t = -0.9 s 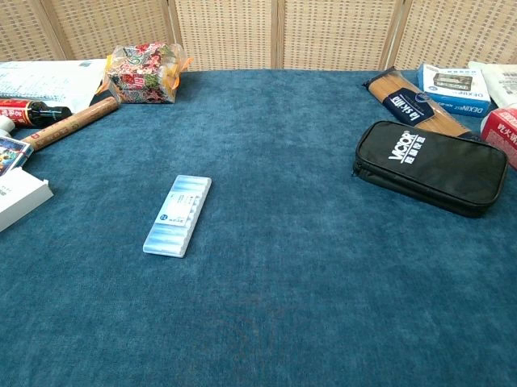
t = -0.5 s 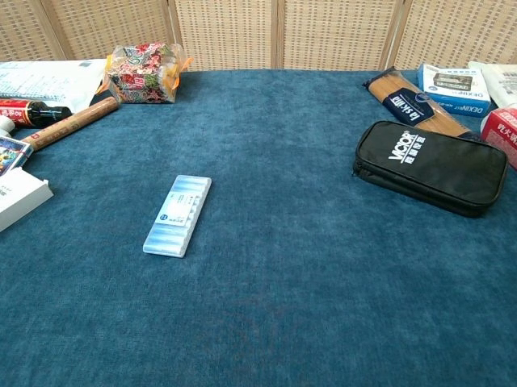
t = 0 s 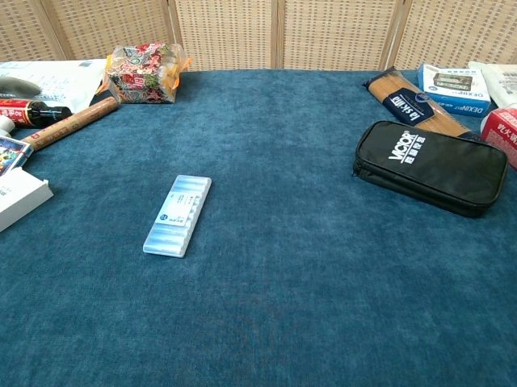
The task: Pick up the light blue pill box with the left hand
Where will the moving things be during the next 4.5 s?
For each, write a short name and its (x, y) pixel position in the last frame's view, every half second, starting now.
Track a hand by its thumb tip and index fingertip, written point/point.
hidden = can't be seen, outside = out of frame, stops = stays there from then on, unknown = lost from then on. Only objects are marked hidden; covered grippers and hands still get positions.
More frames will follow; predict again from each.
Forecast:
light blue pill box: (178, 215) (178, 215) (182, 214) (204, 206) (219, 202) (220, 202) (206, 205) (201, 143) (181, 64) (155, 0)
white five-fingered robot hand: (0, 173)/(40, 90) (100, 220)/(163, 134) (150, 233)/(212, 153) (189, 227)/(245, 146) (217, 226)/(267, 148) (217, 229)/(268, 154) (210, 231)/(258, 161) (196, 159)/(231, 97) (187, 116)/(215, 58) outside

